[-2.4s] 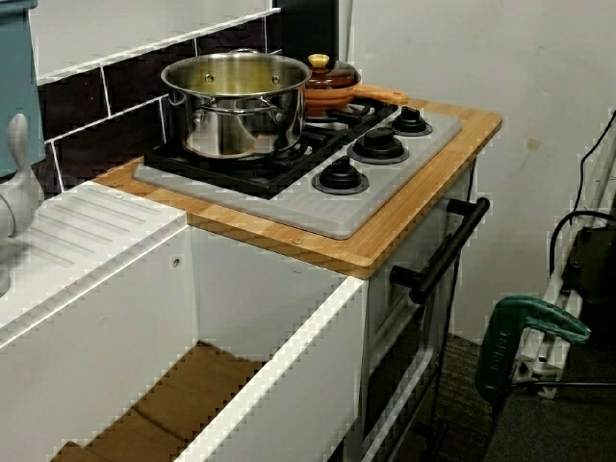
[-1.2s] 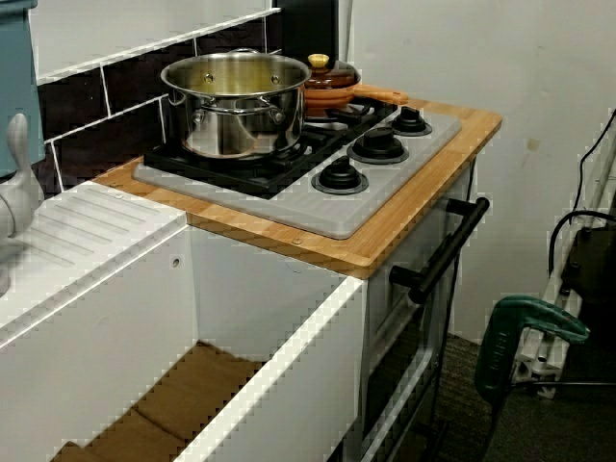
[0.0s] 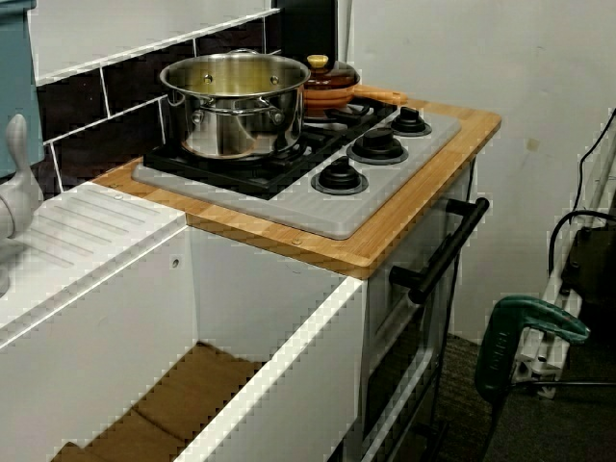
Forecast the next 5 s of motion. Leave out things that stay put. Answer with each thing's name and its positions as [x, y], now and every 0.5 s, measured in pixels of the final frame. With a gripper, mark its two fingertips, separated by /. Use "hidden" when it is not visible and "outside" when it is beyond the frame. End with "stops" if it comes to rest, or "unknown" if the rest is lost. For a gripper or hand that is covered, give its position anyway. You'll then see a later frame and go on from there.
black robot gripper: outside outside [300, 28]/[339, 23] [300, 38]/[339, 32] [299, 49]/[340, 42] [299, 60]/[337, 52] [298, 66]/[334, 59] [298, 66]/[334, 59] [299, 66]/[334, 59] [300, 67]/[334, 59] [305, 70]/[332, 63]

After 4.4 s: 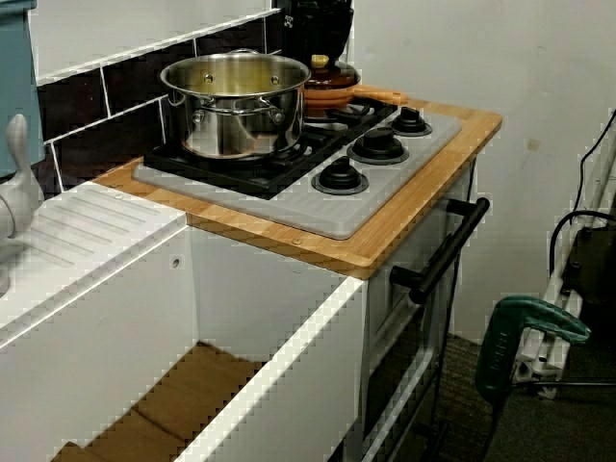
glass lid with yellow knob: [319, 74] [320, 75] [321, 75] [327, 53] [335, 16] [331, 0] [309, 2] [274, 5] [253, 9] [257, 13] [260, 16]
black robot gripper: [299, 66]/[334, 59] [304, 69]/[332, 62] [308, 72]/[331, 65] outside outside outside outside outside [248, 1]/[262, 0] [251, 4]/[266, 1] [255, 7]/[270, 2]

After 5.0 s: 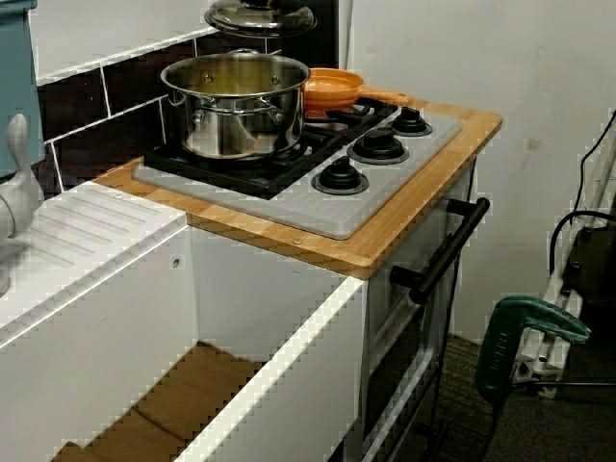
glass lid with yellow knob: [260, 16] [270, 24] [265, 27] [257, 36] [247, 47] [237, 59] [231, 68] [230, 74] [234, 76] [238, 78] [241, 81]
black robot gripper: [255, 7]/[270, 2] [264, 13]/[279, 8] [259, 17]/[276, 11] [251, 25]/[268, 19] [240, 36]/[258, 30] [231, 47]/[249, 41] [224, 57]/[242, 51] [223, 64]/[241, 56] [226, 67]/[244, 59] [228, 70]/[247, 62] [229, 72]/[250, 63]

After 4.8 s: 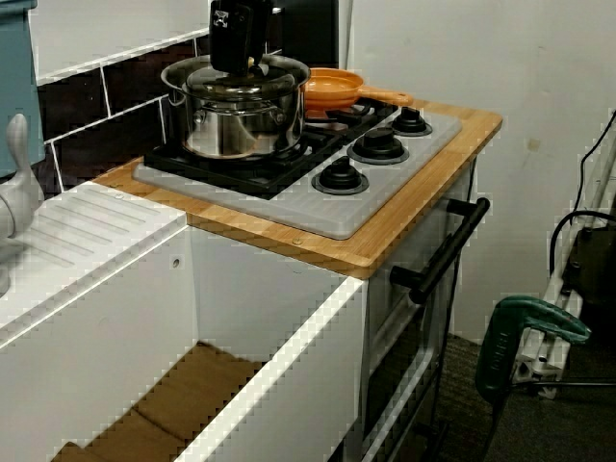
glass lid with yellow knob: [241, 80] [241, 83] [241, 86] [235, 129] [226, 199] [217, 269] [208, 339] [200, 395] stops
black robot gripper: [230, 72]/[249, 64] [228, 71]/[251, 61] [226, 69]/[252, 59] [229, 66]/[256, 56] [236, 63]/[263, 53] [243, 59]/[269, 50] [250, 56]/[276, 48] [259, 47]/[285, 40] [277, 19]/[303, 12] [301, 16]/[327, 9] [328, 30]/[354, 24]

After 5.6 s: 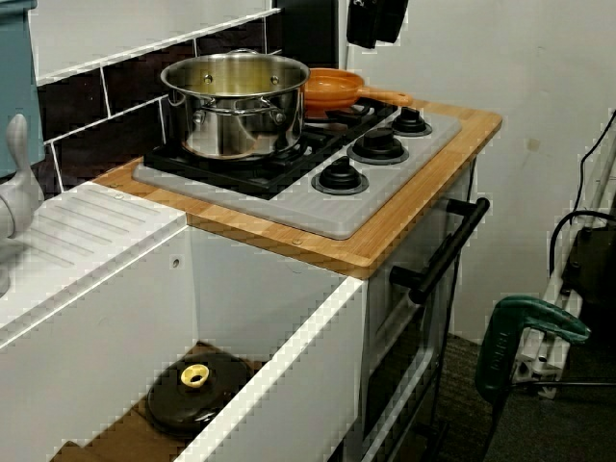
orange frying pan: [338, 90] [338, 90] [338, 90] [338, 90] [338, 90] [338, 90] [338, 90] [338, 91] [339, 87] [338, 78] [337, 68]
black robot gripper: [361, 46]/[386, 40] [365, 57]/[388, 51] [369, 68]/[391, 61] [374, 80]/[393, 72] [372, 91]/[391, 82] [371, 102]/[389, 92] [374, 113]/[390, 100] [376, 116]/[390, 103] [377, 110]/[389, 100] [378, 100]/[389, 90] [378, 89]/[389, 81]

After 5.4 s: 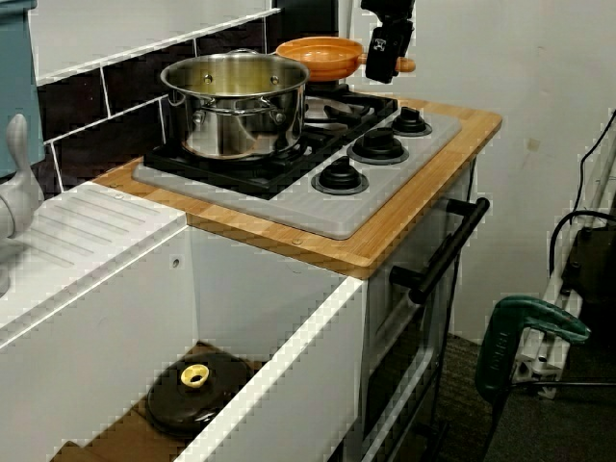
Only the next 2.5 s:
orange frying pan: [337, 60] [336, 48] [334, 26] [332, 4] hidden hidden
black robot gripper: [378, 81]/[389, 73] [378, 68]/[388, 61] [376, 45]/[387, 37] [374, 21]/[385, 13] outside outside

